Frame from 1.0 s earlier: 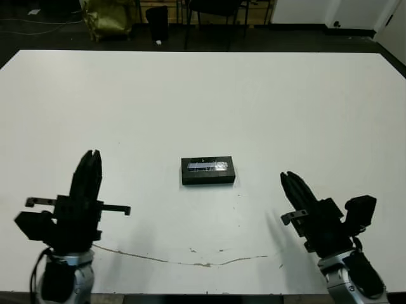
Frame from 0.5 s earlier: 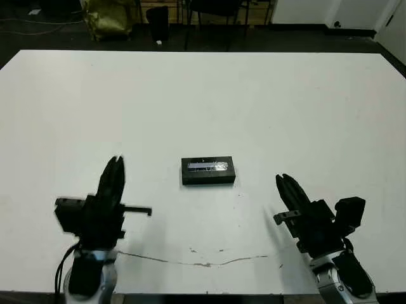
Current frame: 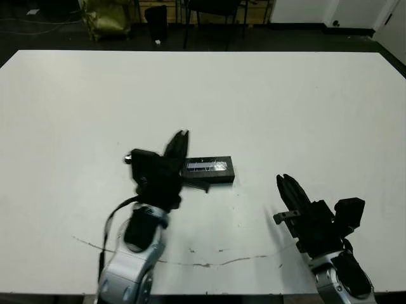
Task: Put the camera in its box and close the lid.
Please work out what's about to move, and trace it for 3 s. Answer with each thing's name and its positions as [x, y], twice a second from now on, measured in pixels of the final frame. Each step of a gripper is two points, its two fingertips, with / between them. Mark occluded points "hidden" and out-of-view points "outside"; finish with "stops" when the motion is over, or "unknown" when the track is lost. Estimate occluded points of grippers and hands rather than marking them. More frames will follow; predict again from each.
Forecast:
left gripper: [182, 130]/[188, 131] [183, 158]/[188, 158] [185, 149]/[190, 149] [184, 158]/[187, 158] [149, 134]/[151, 134] [105, 122]/[108, 121] [76, 123]/[81, 123]
right gripper: [278, 175]/[285, 174] [281, 175]/[287, 174] [278, 177]/[285, 175] [275, 179]/[282, 177] [276, 179]/[282, 177] [281, 171]/[288, 170] [288, 160]/[295, 159]

